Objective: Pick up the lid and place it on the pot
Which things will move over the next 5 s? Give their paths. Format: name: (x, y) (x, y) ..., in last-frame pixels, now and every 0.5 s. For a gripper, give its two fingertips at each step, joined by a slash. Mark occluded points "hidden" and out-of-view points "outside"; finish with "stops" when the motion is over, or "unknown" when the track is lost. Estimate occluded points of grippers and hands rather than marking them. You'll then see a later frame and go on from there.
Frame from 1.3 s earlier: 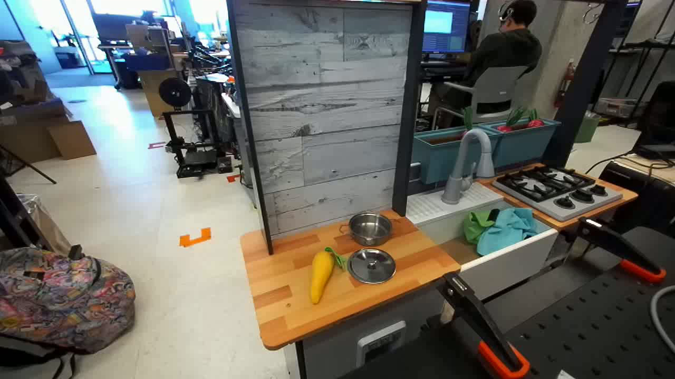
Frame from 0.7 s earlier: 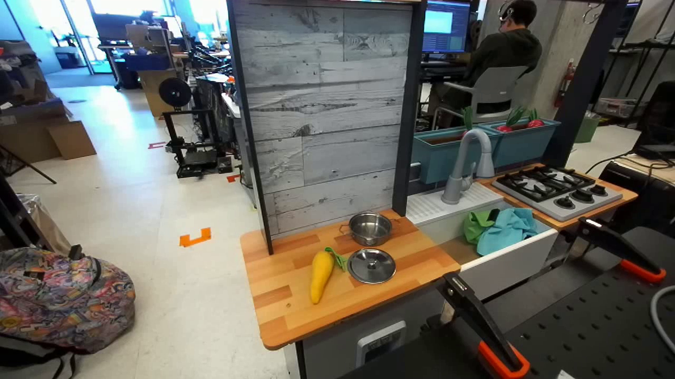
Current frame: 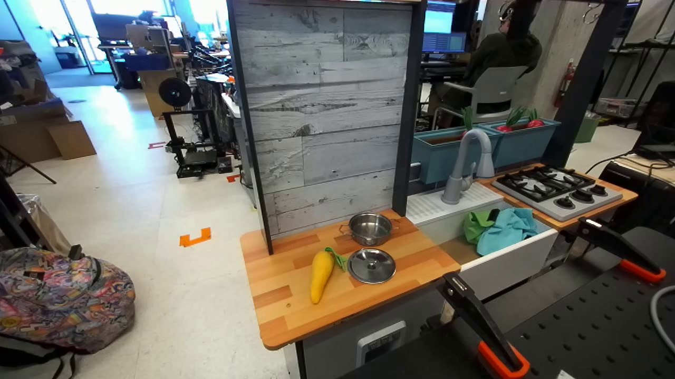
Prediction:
gripper: (516, 38)/(466, 31) (480, 121)/(432, 121) (459, 186)/(414, 194) (433, 226)/(389, 233) (408, 246)/(361, 250) (405, 258)/(359, 261) (404, 258)/(360, 261) (387, 263)/(362, 265) (376, 259)/(366, 260) (367, 261)/(358, 264) (365, 263)/(354, 266)

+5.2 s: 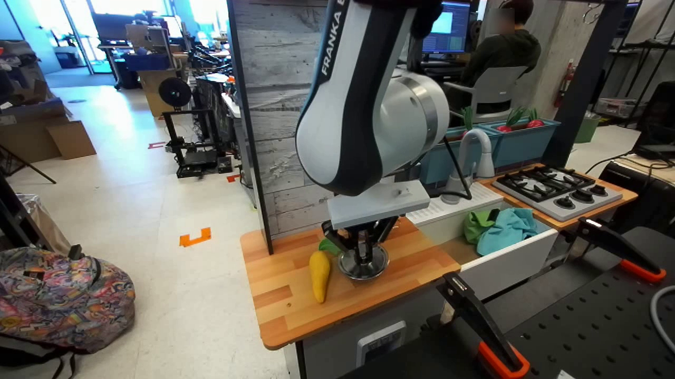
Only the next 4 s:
round metal lid: (363, 262) (381, 233) (386, 215) (375, 209) (370, 219) stops
gripper: (369, 256)/(359, 259) (389, 229)/(379, 231) (392, 211)/(382, 213) (382, 206)/(372, 207) (376, 216)/(367, 217) (375, 221)/(366, 222) (379, 221)/(362, 222) (386, 217)/(350, 219) (387, 214)/(348, 217)

